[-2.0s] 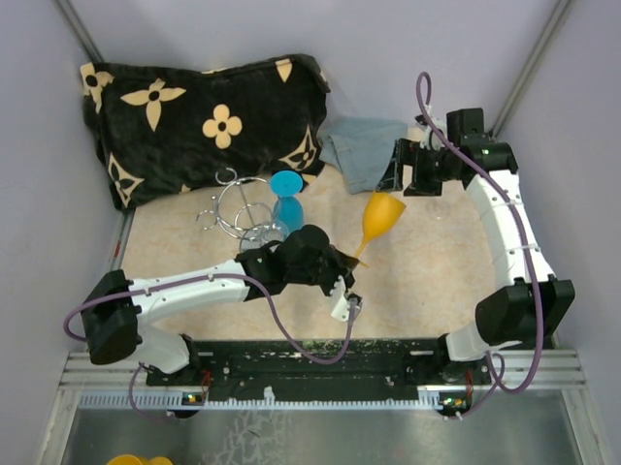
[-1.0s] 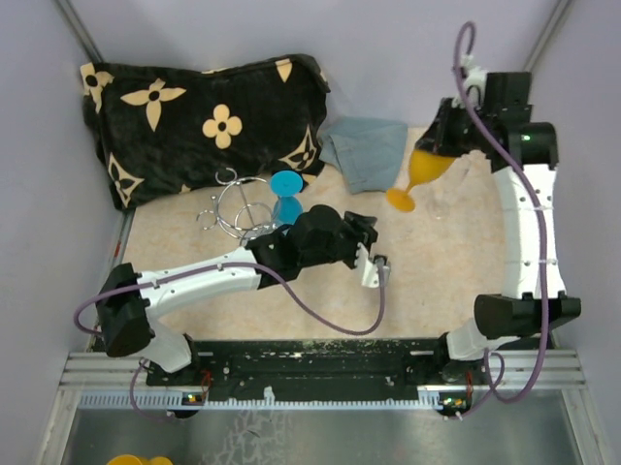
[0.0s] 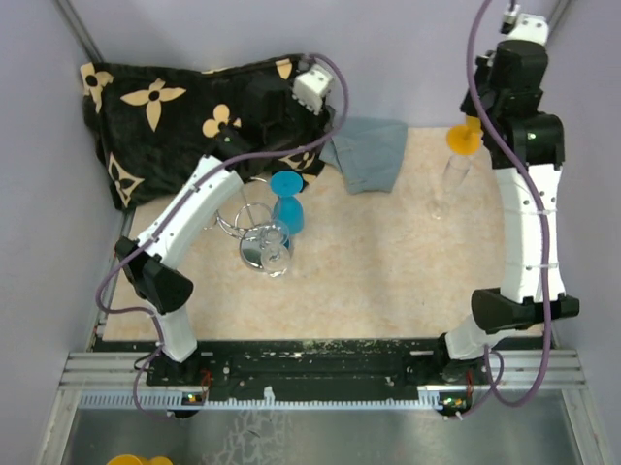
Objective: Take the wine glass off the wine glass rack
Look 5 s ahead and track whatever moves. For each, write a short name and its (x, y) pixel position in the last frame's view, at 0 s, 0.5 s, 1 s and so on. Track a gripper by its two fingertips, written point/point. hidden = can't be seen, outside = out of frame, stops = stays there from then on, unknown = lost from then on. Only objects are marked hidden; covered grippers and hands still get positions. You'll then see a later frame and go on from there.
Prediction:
orange wine glass: (479, 116) (424, 168) (412, 172) (406, 186) (409, 189) stops
robot's left gripper: (316, 116)/(336, 132) (276, 117)/(305, 131) (277, 127)/(304, 141) (272, 131)/(300, 146) (273, 135)/(301, 150) (265, 133)/(294, 146) (224, 123)/(255, 128) (187, 137)/(212, 125) (196, 144)/(217, 131) stops
robot's right gripper: (476, 91)/(477, 91) (413, 145)/(414, 145) (400, 155)/(401, 155) (396, 166)/(397, 167) (394, 174)/(409, 176) (391, 110)/(410, 115) (335, 147)/(348, 154) (306, 166)/(316, 175) (297, 179)/(307, 187) (294, 180)/(303, 188) (295, 183)/(299, 186)

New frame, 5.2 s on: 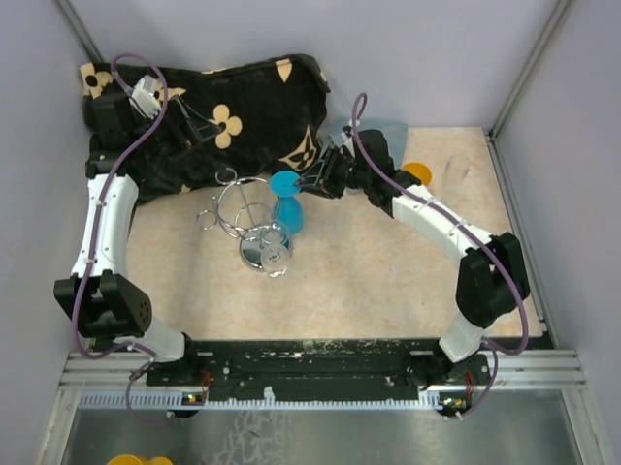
blue wine glass: (287, 203) (291, 200) (296, 196) (291, 198) (292, 194) (303, 188) (319, 175) (337, 161) (347, 153) stops
robot's left gripper: (200, 142)/(220, 129) (201, 143)/(221, 130) (202, 145)/(221, 132) (203, 147)/(222, 133) (203, 147)/(222, 133) (203, 146)/(222, 132) (225, 97)/(242, 92) (274, 119)/(289, 112) (318, 140)/(327, 134) (333, 151)/(339, 146) (338, 152)/(338, 152)
robot's right gripper: (295, 184)/(299, 187) (294, 185)/(296, 187) (295, 183)/(296, 183) (294, 183)/(294, 183) (297, 177)/(297, 177) (305, 174)/(306, 174) (330, 146)/(330, 146) (358, 136)/(358, 136) (356, 148)/(356, 148) stops

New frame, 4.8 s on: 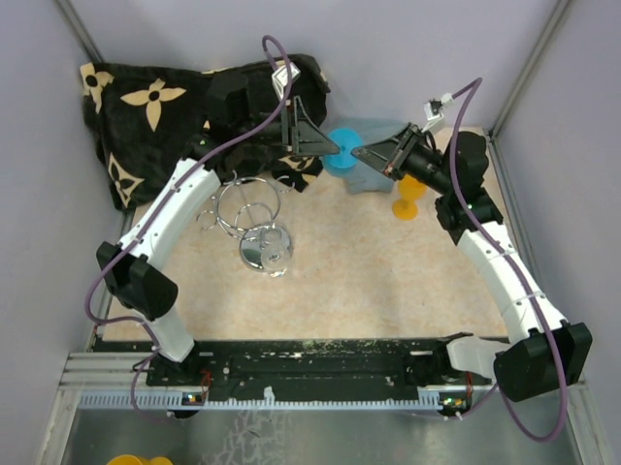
blue wine glass: (343, 152) (346, 153) (372, 165) (390, 210) (399, 216) (402, 218) (414, 220) (430, 221) (421, 226) (416, 220) (416, 226)
robot's left gripper: (338, 152)/(340, 150) (341, 157)/(341, 157) (368, 203)/(368, 203) (363, 257)/(363, 257) (368, 252)/(368, 252) (369, 252)/(369, 252) (384, 206)/(377, 242) (390, 170)/(395, 214) (326, 127)/(349, 159) (285, 117)/(313, 140) (281, 120)/(309, 141)
robot's right gripper: (354, 150)/(354, 151) (353, 156)/(359, 159) (408, 127)/(424, 133) (403, 146)/(420, 153) (400, 176)/(416, 181) (391, 194)/(395, 194) (408, 189)/(409, 189) (422, 202)/(423, 202) (418, 202)/(419, 203) (410, 196)/(411, 196) (407, 205)/(408, 205)

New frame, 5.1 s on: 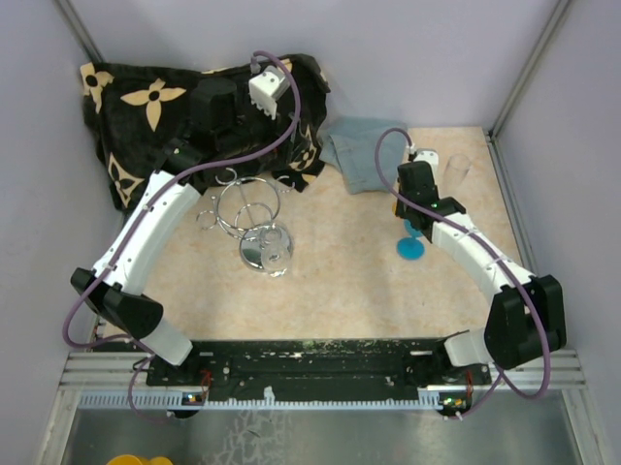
robot's left gripper: (281, 120)/(309, 141) (281, 122)/(308, 143) (280, 125)/(307, 145) (254, 118)/(285, 131) (199, 131)/(230, 133) (190, 137)/(221, 137) (194, 138)/(225, 137) stops
robot's right gripper: (407, 205)/(408, 205) (406, 201)/(406, 201) (399, 194)/(414, 195) (381, 142)/(396, 146) (315, 190)/(324, 194) (293, 212)/(300, 218) (281, 226)/(288, 231) (280, 230)/(285, 233) (282, 231)/(282, 231) (284, 225)/(284, 226) (287, 225)/(287, 225)

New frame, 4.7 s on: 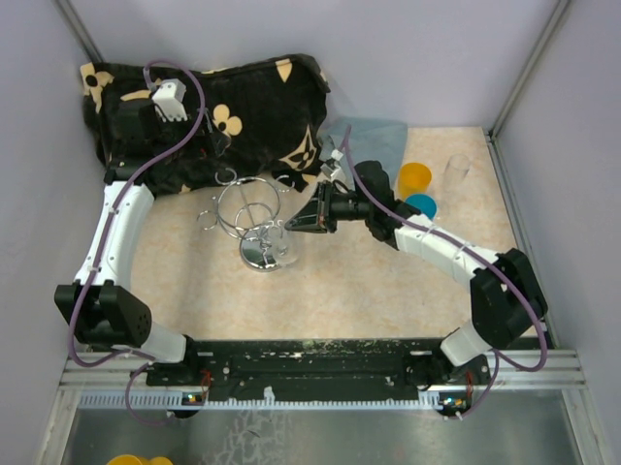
clear wine glass: (281, 244) (282, 244) (282, 246) (282, 248) (285, 250) (295, 250) (317, 237) (338, 225) (344, 213) (345, 204) (340, 191)
robot's left gripper: (197, 140)/(227, 139) (198, 140)/(228, 139) (198, 141)/(228, 139) (199, 141)/(229, 139) (202, 141)/(231, 140) (208, 141)/(235, 140) (258, 137)/(278, 143) (294, 165)/(304, 169) (322, 191)/(328, 193) (331, 197)/(336, 198) (337, 199)/(337, 199)
robot's right gripper: (287, 225)/(287, 226) (286, 224)/(286, 224) (286, 226)/(286, 226) (287, 230)/(287, 230) (289, 231)/(290, 231) (298, 238)/(298, 239) (326, 220)/(326, 221) (345, 208)/(345, 209) (352, 195)/(352, 196) (353, 192)/(353, 193) (352, 187)/(352, 188)

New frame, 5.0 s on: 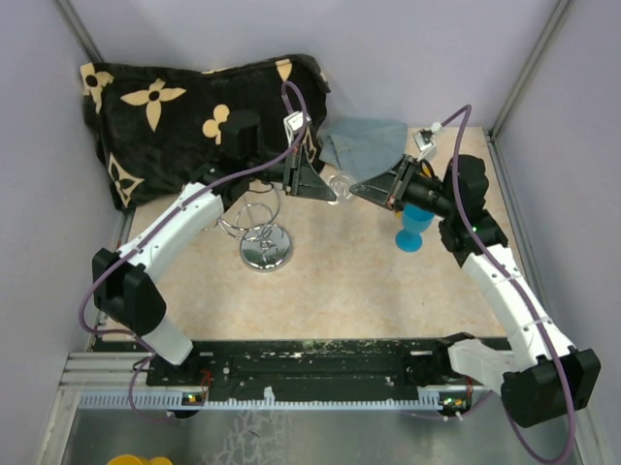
clear wine glass: (340, 190) (348, 190) (357, 191) (358, 222) (361, 243) (364, 247) (375, 242) (408, 218) (441, 193) (474, 199) (471, 219)
robot's left gripper: (337, 198)/(337, 198) (339, 197)/(339, 197) (354, 217)/(354, 217) (326, 259)/(326, 259) (318, 275)/(318, 275) (323, 271)/(323, 271) (320, 278)/(320, 278) (338, 239)/(324, 268) (341, 217)/(334, 249) (341, 215)/(335, 249) (346, 205)/(343, 241)
robot's right gripper: (352, 187)/(352, 187) (354, 195)/(361, 198) (389, 166)/(400, 172) (383, 182)/(395, 189) (381, 202)/(394, 208) (370, 220)/(383, 225) (365, 240)/(366, 240) (370, 232)/(371, 232) (424, 175)/(425, 175) (477, 186)/(479, 186) (467, 214)/(468, 215)

